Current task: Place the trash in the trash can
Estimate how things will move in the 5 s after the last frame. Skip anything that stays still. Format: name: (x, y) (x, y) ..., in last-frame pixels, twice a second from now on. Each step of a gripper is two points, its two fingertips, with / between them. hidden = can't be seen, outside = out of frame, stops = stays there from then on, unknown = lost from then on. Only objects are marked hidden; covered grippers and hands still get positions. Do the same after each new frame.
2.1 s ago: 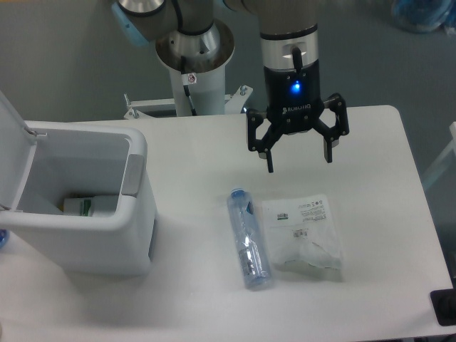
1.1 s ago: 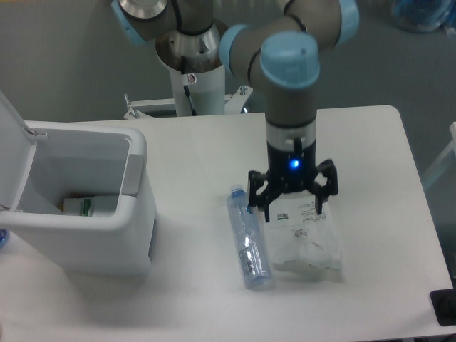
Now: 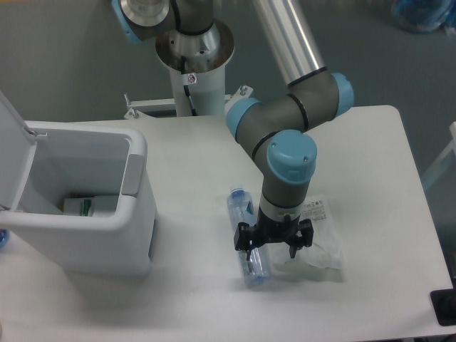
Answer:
gripper: (290, 255)/(249, 257) (280, 265)/(241, 267) (277, 268)/(239, 270) (276, 272)/(237, 274) (274, 272)/(239, 273) (276, 272)/(241, 273) (277, 274)/(242, 276) (276, 275)/(241, 277) (274, 275)/(244, 277) stops

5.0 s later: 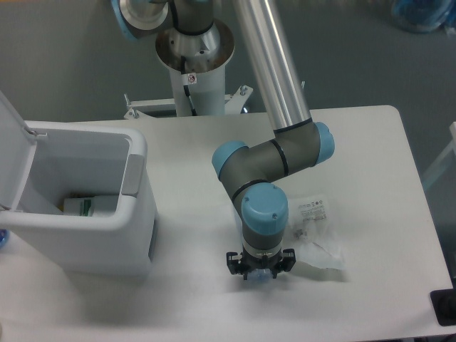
clear plastic bottle: (252, 238) (254, 237) (274, 245) (282, 231) (230, 195) (135, 174) (77, 178) (71, 185) (79, 189) (88, 193) (96, 199)
gripper: (274, 275)/(246, 276) (277, 276)/(249, 278) (304, 290)/(272, 294) (332, 268)/(291, 276) (276, 222)/(225, 224) (151, 206)/(96, 199) (72, 209)/(19, 198) (72, 220)/(23, 208) (49, 234)/(1, 221) (56, 202)/(7, 188) (87, 187)/(21, 171)

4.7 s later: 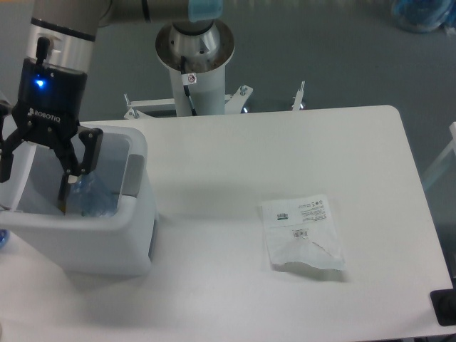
clear plastic bottle: (91, 195) (99, 203) (104, 207) stops
white plastic wrapper: (302, 234) (302, 234) (302, 234) (302, 234) (302, 234) (302, 234) (302, 234) (301, 235) (300, 236) (298, 236) (279, 211)
gripper: (62, 199)/(4, 183) (181, 178)/(114, 173) (299, 172)/(244, 180) (324, 180)/(285, 198) (342, 201)/(318, 233) (333, 243)/(308, 274) (325, 249)/(301, 279) (320, 251)/(302, 274) (316, 256)/(314, 258) (318, 254)/(318, 254) (302, 224)/(302, 224)

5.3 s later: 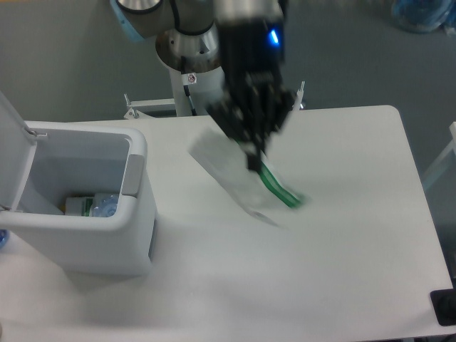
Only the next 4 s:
white plastic wrapper: (244, 175) (132, 152) (54, 189) (43, 153) (57, 163) (70, 174) (75, 181) (78, 186) (81, 192)
gripper: (253, 166)/(253, 166) (137, 139)/(137, 139) (31, 167)/(31, 167) (40, 138)/(40, 138) (56, 178)/(56, 178) (68, 191)/(68, 191) (77, 199)/(77, 199) (99, 181)/(41, 174) (159, 140)/(97, 134)

